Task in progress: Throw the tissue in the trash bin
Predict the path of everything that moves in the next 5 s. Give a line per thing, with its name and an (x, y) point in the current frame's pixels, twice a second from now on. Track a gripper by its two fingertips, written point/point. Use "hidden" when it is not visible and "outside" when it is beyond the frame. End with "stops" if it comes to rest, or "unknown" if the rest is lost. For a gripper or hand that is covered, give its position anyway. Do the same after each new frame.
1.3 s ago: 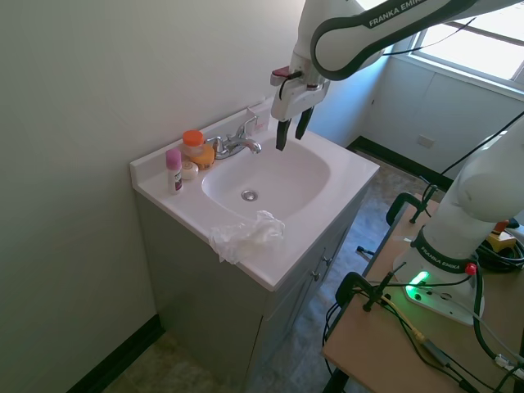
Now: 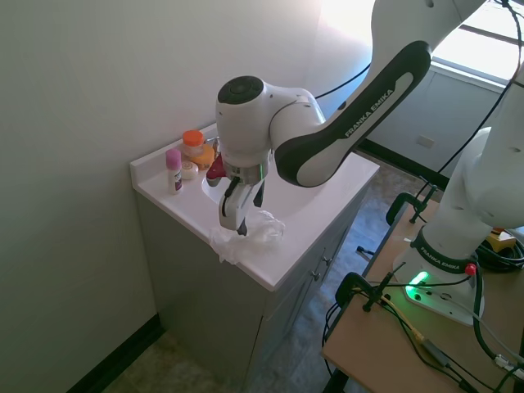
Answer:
crumpled translucent white tissue: (246, 237) (254, 232) (256, 223) (252, 207) (248, 191) (284, 79) (328, 74) (321, 110) (318, 133) (318, 133) hidden
gripper: (258, 204)/(244, 230) (265, 214)/(252, 240) (264, 216)/(254, 232) (260, 217)/(255, 224) (255, 202)/(254, 202) (286, 80)/(286, 80) (332, 76)/(332, 76) (329, 118)/(329, 118) (320, 134)/(320, 134) (321, 134)/(319, 134) (324, 113)/(315, 110)

